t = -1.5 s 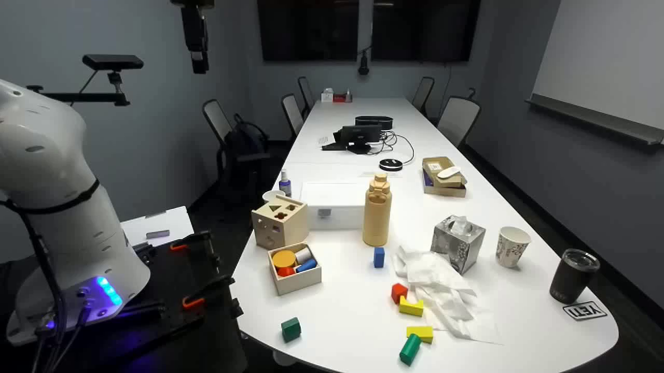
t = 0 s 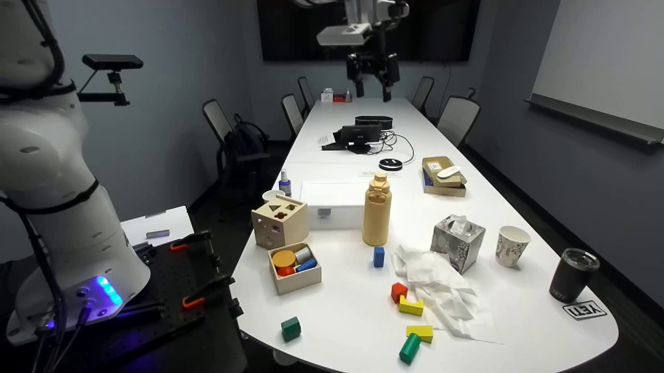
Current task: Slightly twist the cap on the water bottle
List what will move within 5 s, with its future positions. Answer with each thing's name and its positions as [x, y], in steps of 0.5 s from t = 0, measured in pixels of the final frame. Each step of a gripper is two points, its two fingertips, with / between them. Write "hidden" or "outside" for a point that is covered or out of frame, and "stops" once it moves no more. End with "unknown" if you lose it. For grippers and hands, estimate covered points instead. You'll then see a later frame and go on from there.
gripper: [387, 100]/[362, 96] [401, 138]/[376, 132] [404, 160]/[379, 152] [394, 174]/[370, 166] [389, 179]/[367, 171] [390, 181]/[372, 175] [386, 179]/[375, 176] stops

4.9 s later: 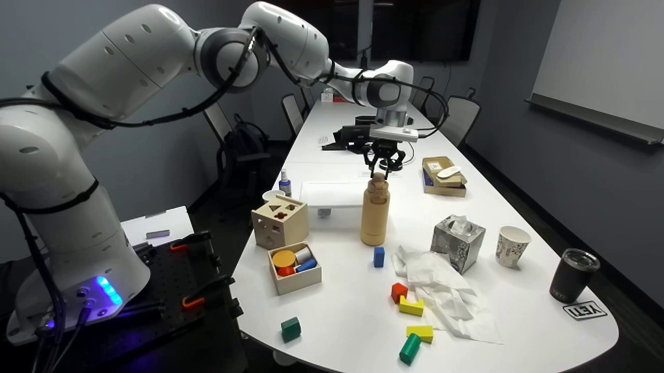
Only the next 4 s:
tan water bottle: [376, 211] [375, 211] [374, 211] [374, 211] [380, 209] [386, 207] stops
gripper: [385, 179]/[373, 177] [385, 179]/[373, 178] [383, 178]/[371, 177] [383, 177]/[371, 177] [392, 175]/[380, 174] [396, 175]/[384, 173] [398, 175]/[387, 173] [405, 173]/[383, 169] [411, 150]/[388, 148]

